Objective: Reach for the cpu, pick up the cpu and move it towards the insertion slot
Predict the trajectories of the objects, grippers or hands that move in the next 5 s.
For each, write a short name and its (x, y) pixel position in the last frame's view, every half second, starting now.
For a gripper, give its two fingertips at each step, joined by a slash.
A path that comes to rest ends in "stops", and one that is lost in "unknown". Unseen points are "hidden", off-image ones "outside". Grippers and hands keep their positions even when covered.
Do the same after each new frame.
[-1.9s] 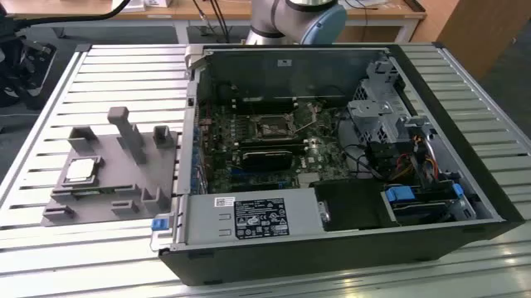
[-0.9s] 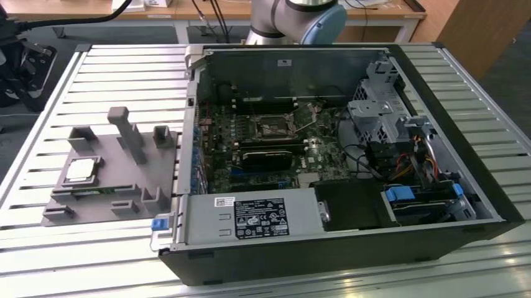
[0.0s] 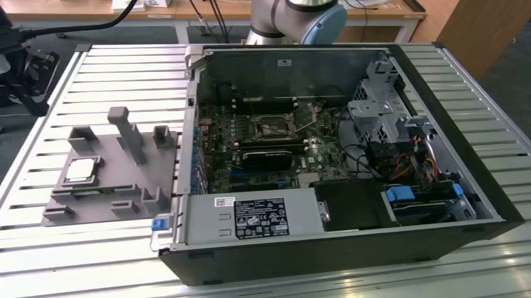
black two-finger gripper: (3, 118)/(43, 115) (8, 119)/(48, 117) (17, 121)/(55, 119) (28, 124)/(64, 122) (31, 128)/(68, 125) (33, 131)/(71, 129) (36, 135)/(74, 133) (39, 139)/(77, 136) (41, 140)/(78, 138) (43, 142)/(79, 140) (44, 143)/(80, 142)

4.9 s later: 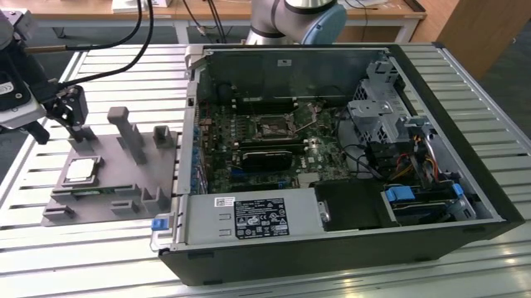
black two-finger gripper: (44, 143)/(80, 142) (45, 144)/(81, 142) (45, 145)/(81, 143) (46, 147)/(82, 144) (48, 148)/(84, 145) (49, 149)/(85, 147) (50, 151)/(86, 148) (51, 152)/(87, 150) (53, 154)/(88, 151) (54, 155)/(89, 153) (56, 157)/(90, 155)

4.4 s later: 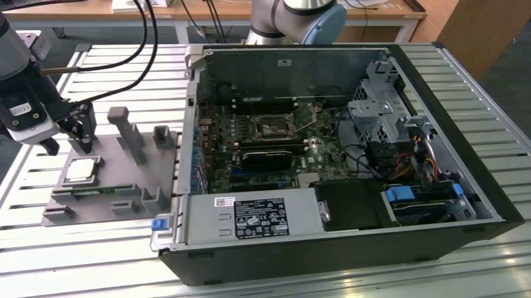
black two-finger gripper: (54, 155)/(89, 152) (56, 157)/(90, 154) (57, 158)/(91, 156) (59, 160)/(93, 158) (60, 162)/(93, 160) (57, 164)/(90, 162) (55, 166)/(92, 163) (55, 168)/(93, 165) (55, 171)/(95, 168) stops

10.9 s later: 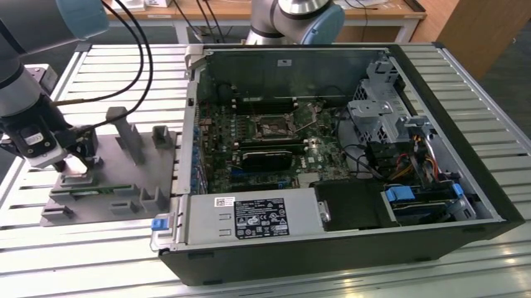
silver square CPU: (76, 165) (74, 163) (72, 162) (71, 160) (69, 158) (67, 157) (65, 155) (64, 154) (62, 153) stops
black two-finger gripper: (62, 171)/(90, 168) (60, 169)/(88, 166) (58, 167)/(87, 165) (56, 166)/(85, 163) (55, 164)/(84, 162) (53, 163)/(82, 160) (51, 161)/(81, 159) (50, 160)/(80, 157) (48, 158)/(78, 156) stops

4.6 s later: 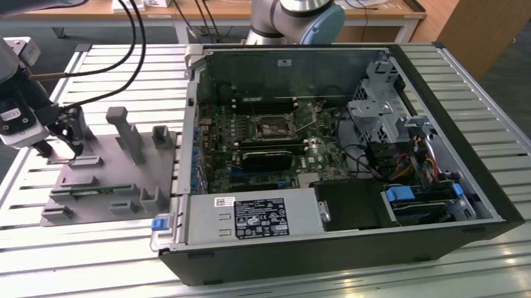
silver square CPU: (61, 151) (60, 150) (59, 149) (57, 147) (55, 146) (54, 144) (52, 141) (51, 139) (49, 137) (47, 135) (45, 132)
black two-finger gripper: (46, 156)/(77, 154) (45, 155)/(76, 153) (44, 154)/(75, 152) (43, 153)/(74, 151) (41, 151)/(72, 149) (39, 149)/(71, 147) (37, 147)/(69, 145) (36, 145)/(67, 142) (34, 143)/(66, 140) (31, 141)/(64, 138) (28, 138)/(62, 136)

